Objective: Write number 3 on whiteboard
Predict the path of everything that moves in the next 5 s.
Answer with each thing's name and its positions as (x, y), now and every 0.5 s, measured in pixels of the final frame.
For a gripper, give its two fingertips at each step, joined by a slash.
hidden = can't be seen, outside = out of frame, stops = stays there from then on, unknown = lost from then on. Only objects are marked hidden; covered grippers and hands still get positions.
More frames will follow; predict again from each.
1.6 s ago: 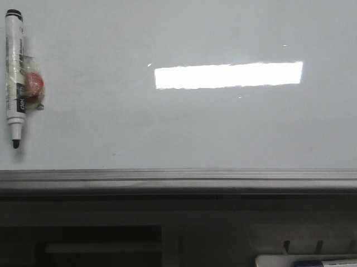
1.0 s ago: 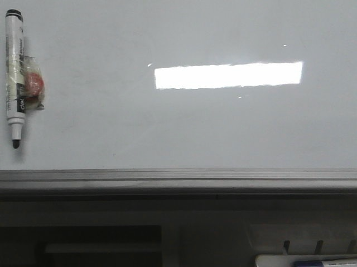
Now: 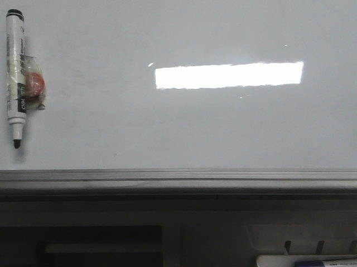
black marker with taped red magnet: (19, 78) (19, 78) (19, 78) (20, 78) (20, 78) (21, 77) (21, 77) (24, 77) (31, 76) (58, 71) (87, 64)
left gripper: outside outside outside outside outside outside outside (42, 113)/(4, 108) (40, 120)/(12, 113) (52, 127)/(33, 111) (69, 128)/(56, 102)

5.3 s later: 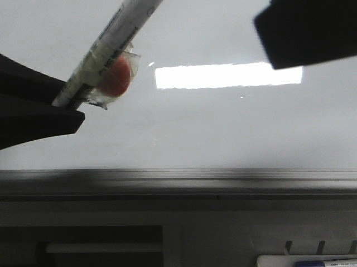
black marker with taped red magnet: (102, 58) (102, 63) (103, 68) (96, 72) (101, 18) (120, 6) (137, 12) (160, 12) (166, 55) (184, 78) (146, 89)
left gripper: (80, 122)/(68, 93) (81, 126)/(68, 96) (82, 130)/(68, 99) (84, 139)/(68, 70) outside outside outside outside outside outside outside
right gripper: (263, 45)/(279, 11) (174, 40)/(199, 22) (85, 34)/(120, 33) (82, 34)/(117, 34) outside outside outside outside (164, 19)/(187, 19) (179, 43)/(204, 40) (135, 57)/(162, 51)

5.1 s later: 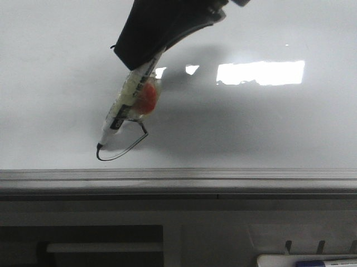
black marker with taped red magnet: (136, 90) (144, 45) (127, 39) (110, 33) (102, 32) (56, 49) (17, 81) stops
left gripper: outside outside outside (91, 86)/(75, 61) (90, 89)/(74, 64) (56, 96)/(35, 84) (28, 115)/(4, 111) (32, 117)/(6, 118) (39, 111)/(3, 123) (6, 51)/(0, 83) outside
right gripper: (123, 60)/(151, 53) (144, 3)/(167, 0) outside outside outside outside outside outside outside outside outside

